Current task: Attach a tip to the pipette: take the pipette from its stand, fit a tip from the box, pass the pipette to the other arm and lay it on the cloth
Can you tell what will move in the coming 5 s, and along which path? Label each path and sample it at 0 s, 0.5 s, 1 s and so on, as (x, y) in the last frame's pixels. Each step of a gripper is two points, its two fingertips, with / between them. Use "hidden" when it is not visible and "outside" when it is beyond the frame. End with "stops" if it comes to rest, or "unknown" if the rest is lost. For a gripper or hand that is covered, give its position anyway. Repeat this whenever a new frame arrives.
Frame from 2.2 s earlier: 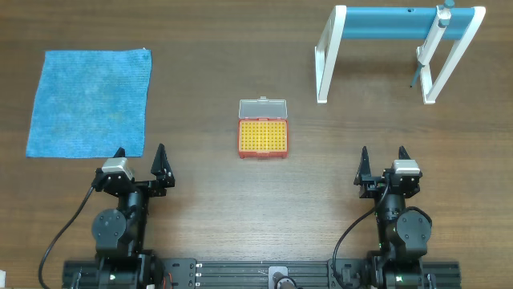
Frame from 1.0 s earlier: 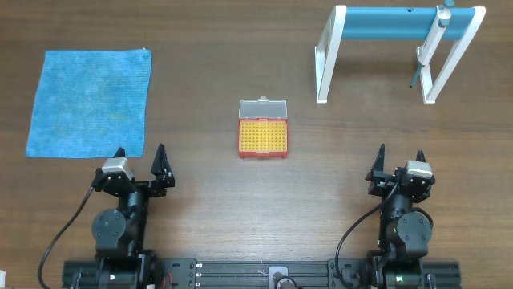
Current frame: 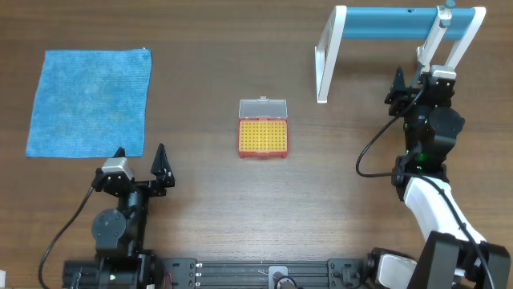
white and blue pipette: (433, 40) (432, 39) (431, 37) (430, 36) (352, 63) (246, 98) (244, 100) (243, 100) (242, 101) (243, 101) (247, 102)
robot's right gripper: (403, 66)/(435, 71) (410, 63)/(442, 66) (415, 48)/(435, 51) (421, 45)/(425, 46) (308, 72)/(312, 70) (241, 101)/(244, 98) (241, 106)/(244, 103) (240, 105)/(243, 103) (239, 109)/(242, 106) (239, 109)/(242, 106) (244, 113)/(247, 110)

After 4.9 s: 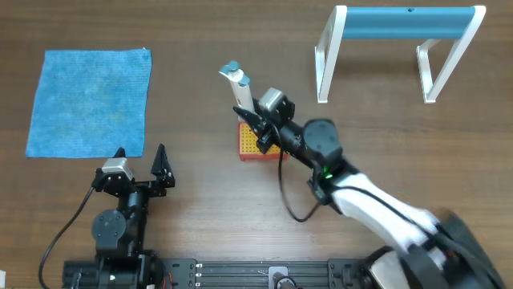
white and blue pipette: (244, 97) (255, 115) (259, 117) (247, 130) (201, 131) (76, 82) (90, 93) stops
robot's left gripper: (124, 149)/(161, 145) (124, 149)/(161, 145) (164, 143)/(157, 139) (263, 107)/(264, 117) (205, 146)/(208, 141) (72, 76)/(80, 76) (92, 77)/(99, 77) (74, 77)/(109, 74) (45, 160)/(105, 154) (132, 208)/(174, 207) (86, 145)/(144, 153)
robot's right gripper: (239, 107)/(242, 104) (253, 134)/(256, 131) (253, 133)/(256, 132) (241, 150)/(244, 149) (285, 154)/(310, 154) (285, 138)/(309, 142) (284, 134)/(308, 138) (295, 126)/(319, 129) (334, 181)/(368, 168) (337, 178)/(375, 164) (337, 178)/(375, 164)

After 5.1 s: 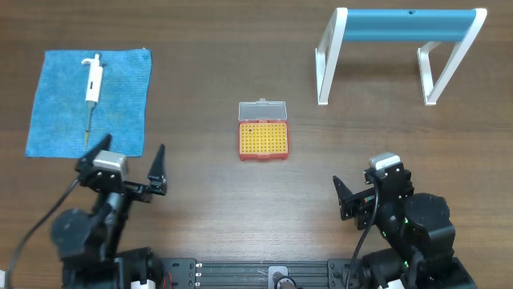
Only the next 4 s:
robot's left gripper: (107, 135)/(158, 144) (121, 148)/(160, 145) stops
robot's right gripper: (338, 178)/(376, 165) (337, 178)/(376, 165) (386, 142)/(430, 145) (362, 151)/(401, 148) stops

